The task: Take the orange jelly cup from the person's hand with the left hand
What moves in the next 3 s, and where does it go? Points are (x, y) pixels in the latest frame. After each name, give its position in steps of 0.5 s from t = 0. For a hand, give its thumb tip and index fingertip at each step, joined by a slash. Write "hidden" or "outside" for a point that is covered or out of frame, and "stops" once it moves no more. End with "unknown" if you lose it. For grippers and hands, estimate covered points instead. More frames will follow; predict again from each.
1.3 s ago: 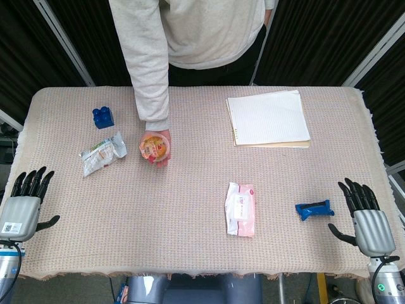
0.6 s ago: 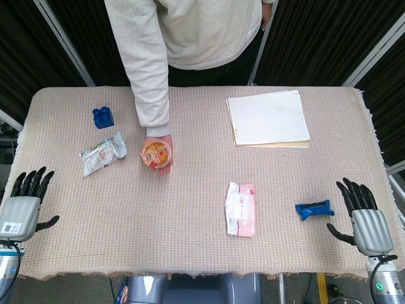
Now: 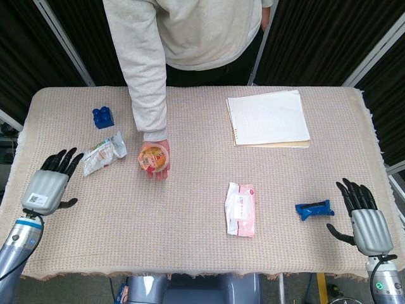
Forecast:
orange jelly cup: (154, 158) (152, 158) (152, 158) (159, 154) (165, 152) (133, 183) (119, 200)
left robot hand: (77, 199)/(83, 154) (111, 182)/(127, 140) (138, 179)/(155, 139) (150, 173)/(165, 136) (160, 168)/(174, 134) (128, 199)/(144, 166) (114, 214)/(128, 185)
human hand on the left: (140, 159)/(151, 177) (136, 169)/(149, 180) (135, 170)/(149, 182) (141, 170)/(157, 182) (147, 168)/(166, 180) (146, 152)/(165, 166) (145, 148)/(163, 162)
human hand on the right: (261, 25)/(263, 30) (261, 25)/(263, 30) (261, 25)/(263, 30) (260, 25)/(262, 30) (260, 25)/(262, 31) (263, 31)/(266, 36) (267, 33)/(269, 39)

